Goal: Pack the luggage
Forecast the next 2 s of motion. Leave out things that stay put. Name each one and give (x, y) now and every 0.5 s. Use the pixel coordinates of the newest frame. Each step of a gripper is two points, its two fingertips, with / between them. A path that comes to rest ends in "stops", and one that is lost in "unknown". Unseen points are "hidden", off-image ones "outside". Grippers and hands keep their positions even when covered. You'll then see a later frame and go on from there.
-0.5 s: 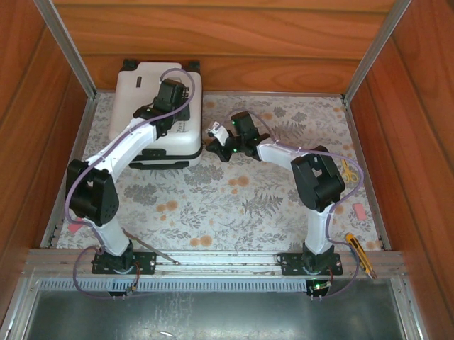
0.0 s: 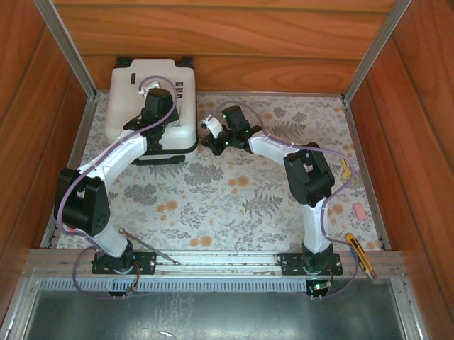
robot's left gripper: (161, 112)/(172, 109) (152, 120)/(171, 116) (91, 180)/(111, 168) (104, 168)/(125, 163) (100, 154)/(125, 147)
robot's right gripper: (202, 143)/(202, 143) (223, 141)/(237, 132) (282, 149)/(307, 147) (286, 147)/(310, 146) (287, 150)/(310, 150)

